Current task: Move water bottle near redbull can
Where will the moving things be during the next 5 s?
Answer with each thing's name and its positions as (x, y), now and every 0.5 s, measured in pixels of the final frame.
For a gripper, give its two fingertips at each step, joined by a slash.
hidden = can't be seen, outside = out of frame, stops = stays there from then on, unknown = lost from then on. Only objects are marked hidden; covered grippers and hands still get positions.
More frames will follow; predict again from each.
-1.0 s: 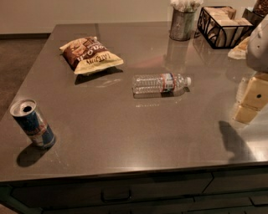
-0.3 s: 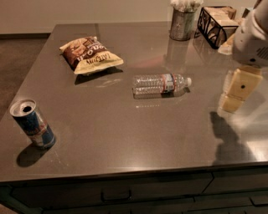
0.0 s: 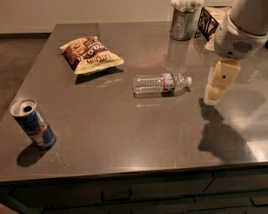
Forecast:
clear plastic water bottle: (161, 84) (161, 84) (161, 84) (161, 84) (161, 84) (159, 83) (150, 83) (139, 87) (124, 97) (110, 100) (97, 103)
robot gripper: (209, 103)/(211, 80) (197, 97)/(197, 76) (190, 99)/(190, 78) (183, 102)/(182, 81) (175, 102)/(175, 80) (165, 94)/(165, 80) (157, 93)/(157, 80) (147, 97)/(147, 84) (131, 108)/(132, 94) (119, 111)/(120, 97) (106, 115)/(108, 100)

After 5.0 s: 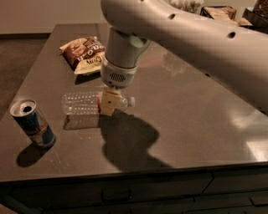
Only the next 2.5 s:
clear plastic water bottle: (97, 103) (87, 106) (80, 109) (75, 111) stops
robot gripper: (106, 115)/(108, 100) (97, 118)/(99, 103) (89, 121)/(91, 106) (84, 123)/(87, 107) (83, 125)/(87, 105) (83, 127)/(87, 104)

